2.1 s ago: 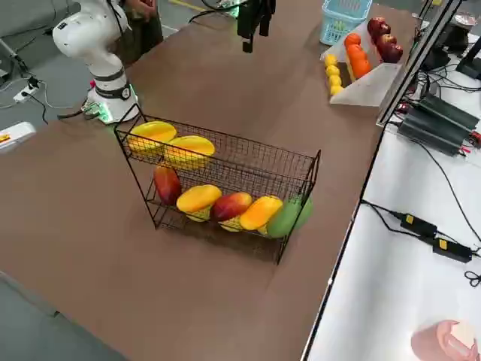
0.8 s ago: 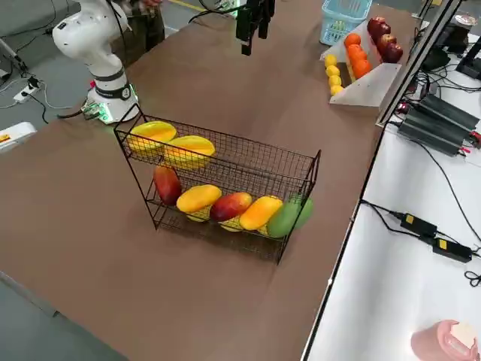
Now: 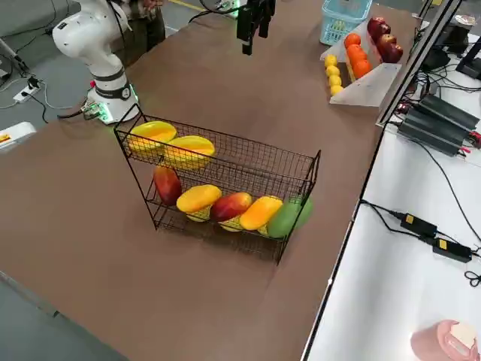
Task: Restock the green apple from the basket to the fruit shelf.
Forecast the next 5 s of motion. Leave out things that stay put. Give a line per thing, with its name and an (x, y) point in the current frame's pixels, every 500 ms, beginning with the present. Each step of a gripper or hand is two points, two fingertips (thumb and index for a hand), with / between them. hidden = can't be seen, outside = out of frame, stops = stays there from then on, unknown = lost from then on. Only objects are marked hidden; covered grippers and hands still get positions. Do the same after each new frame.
robot's left gripper: outside (342, 6)/outside (336, 19)/(338, 13) (337, 21)/(340, 15) (339, 21)/(341, 15) (339, 22)/(342, 16) (339, 24)/(341, 18) (337, 29)/(339, 22) (342, 24)/(343, 18) outside outside
robot's right gripper: (248, 53)/(263, 37) (249, 55)/(263, 39) (262, 66)/(274, 50) (281, 78)/(288, 61) (295, 69)/(290, 46) (302, 75)/(289, 52) (316, 78)/(299, 59) (323, 72)/(303, 56) (317, 66)/(296, 53) (312, 56)/(290, 44) (314, 47)/(291, 36)

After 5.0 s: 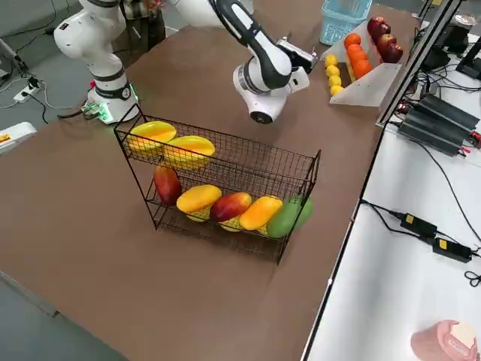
green apple: hidden (343, 1) (334, 5) (318, 13) (308, 18) (302, 21) (296, 25) hidden hidden hidden (295, 89)
human hand on the left: (156, 4)/(152, 11) (153, 5)/(150, 12) (155, 4)/(152, 11) (159, 2)/(156, 7) (156, 7)/(153, 13) (150, 17)/(147, 25) (144, 27)/(141, 37) (141, 25)/(139, 35) (139, 24)/(136, 34) stops
human hand on the right: (154, 1)/(159, 5) (151, 1)/(157, 7) outside outside outside outside (141, 19)/(147, 31) (137, 18)/(144, 29) (132, 17)/(141, 27) (128, 16)/(138, 26) (127, 15)/(136, 22)
robot's left gripper: outside outside outside/(332, 5) (321, 2)/(314, 13) (311, 10)/(304, 21) (305, 12)/(297, 23) (301, 16)/(294, 27) (311, 9)/(302, 23) outside outside outside
robot's right gripper: (314, 47)/(291, 36) (318, 45)/(296, 32) (324, 30)/(302, 18) (315, 31)/(293, 20) (310, 34)/(290, 23) (309, 30)/(288, 20) (307, 27)/(287, 18) (305, 24)/(285, 15) (311, 51)/(291, 38) (314, 76)/(294, 59) (308, 96)/(290, 78)

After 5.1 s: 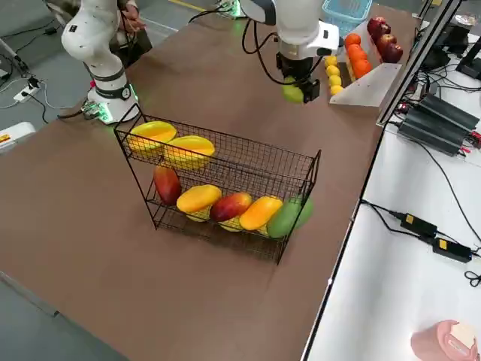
green apple: (295, 89) (275, 86) (256, 83) (242, 85) (245, 111) (243, 141) (243, 148) (243, 155) (243, 162) (240, 161) (236, 160)
robot's right gripper: (306, 101)/(288, 83) (284, 96)/(273, 76) (260, 95)/(253, 76) (253, 103)/(235, 84) (260, 129)/(238, 111) (258, 158)/(236, 138) (261, 157)/(239, 137) (263, 156)/(239, 135) (260, 151)/(240, 128) (270, 131)/(263, 107) (286, 112)/(294, 91)

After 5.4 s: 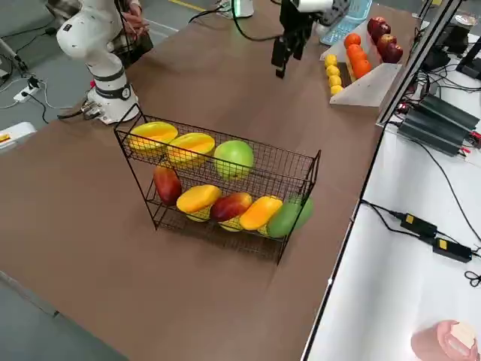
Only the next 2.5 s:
human hand on the left: (144, 24)/(140, 35) (143, 21)/(140, 32) (146, 18)/(143, 28) (151, 13)/(147, 22) (156, 8)/(151, 17) (161, 3)/(157, 11)
human hand on the right: (132, 15)/(143, 26) (133, 14)/(144, 25) (137, 11)/(148, 21) (142, 7)/(152, 15) (147, 2)/(156, 9) (155, 1)/(163, 5)
robot's right gripper: (281, 76)/(297, 59) (248, 46)/(267, 30) (230, 58)/(249, 42) (238, 73)/(255, 56) (243, 72)/(259, 56) (237, 64)/(254, 48)

